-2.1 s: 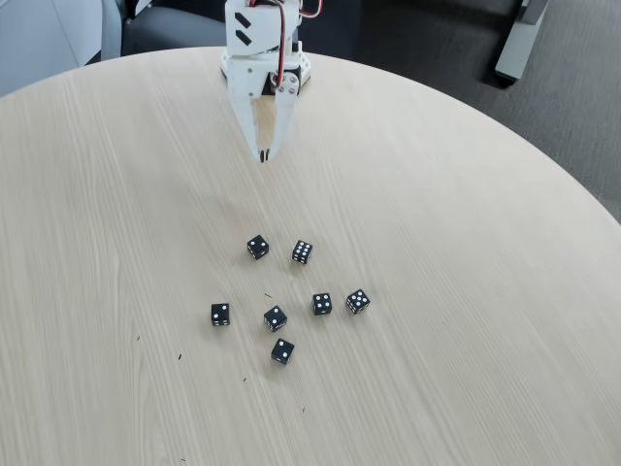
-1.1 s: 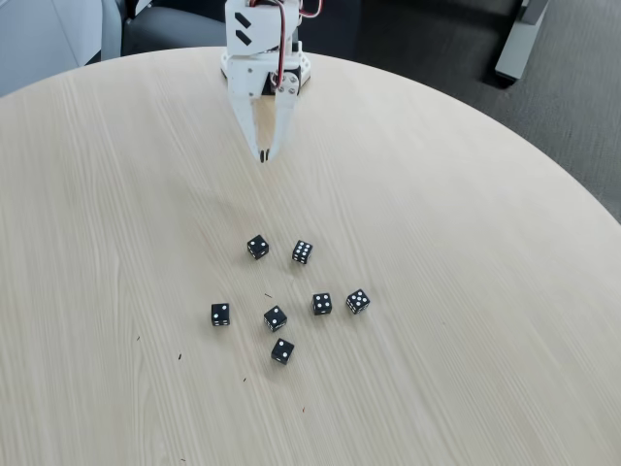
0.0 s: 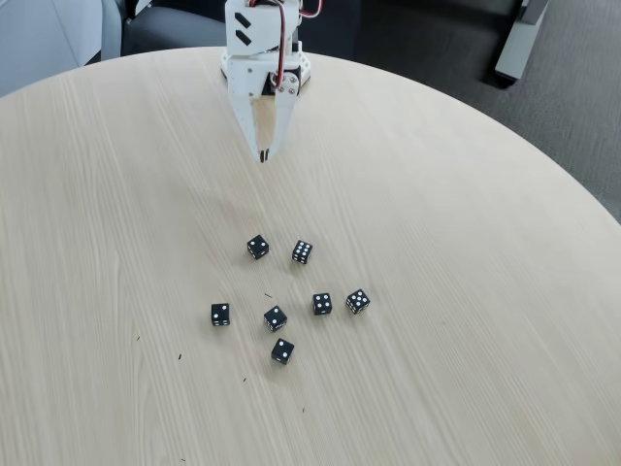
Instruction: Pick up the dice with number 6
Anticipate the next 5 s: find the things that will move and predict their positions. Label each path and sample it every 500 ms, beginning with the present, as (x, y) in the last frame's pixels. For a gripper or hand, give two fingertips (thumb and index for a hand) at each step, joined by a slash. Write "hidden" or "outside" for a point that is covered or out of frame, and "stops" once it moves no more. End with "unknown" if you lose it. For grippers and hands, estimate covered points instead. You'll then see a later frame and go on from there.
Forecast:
black die with six: (302, 252) (302, 252) (302, 252) (302, 252) (302, 252) (302, 252) (303, 252) (307, 256) (310, 258) (307, 253) (310, 205)
black die with white pips: (257, 247) (257, 247) (257, 247) (257, 247) (257, 247) (258, 247) (259, 247) (265, 241) (269, 237) stops
white robot gripper: (261, 161)/(268, 160) (261, 183)/(280, 192) (262, 204)/(292, 223) (263, 241)/(291, 279) (263, 243)/(283, 286) (265, 245)/(282, 289) (268, 248)/(284, 291) (286, 246)/(308, 283) (299, 245)/(322, 274) (299, 245)/(316, 264) (302, 204)/(320, 214)
human hand: outside outside (568, 464)/(526, 462) (519, 464)/(483, 459) (519, 464)/(482, 456) outside outside outside outside outside outside

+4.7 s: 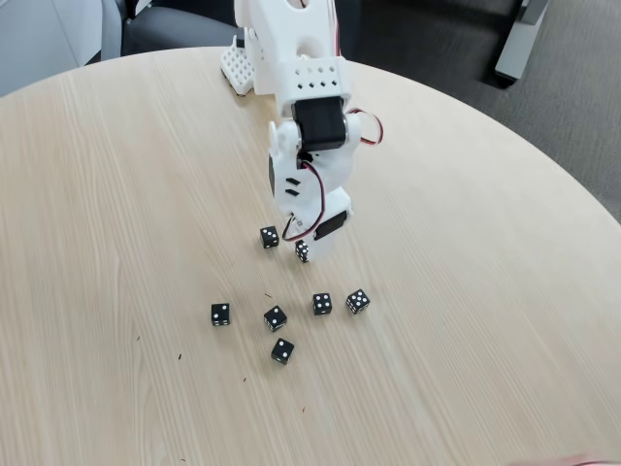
black die with six: (305, 250) (313, 175) (299, 148) (292, 152) (293, 167) (289, 159) stops
white robot gripper: (299, 245)/(313, 259) (305, 178)/(324, 183) (290, 149)/(311, 152) (283, 152)/(305, 152) (282, 168)/(305, 165) (279, 161)/(301, 159) stops

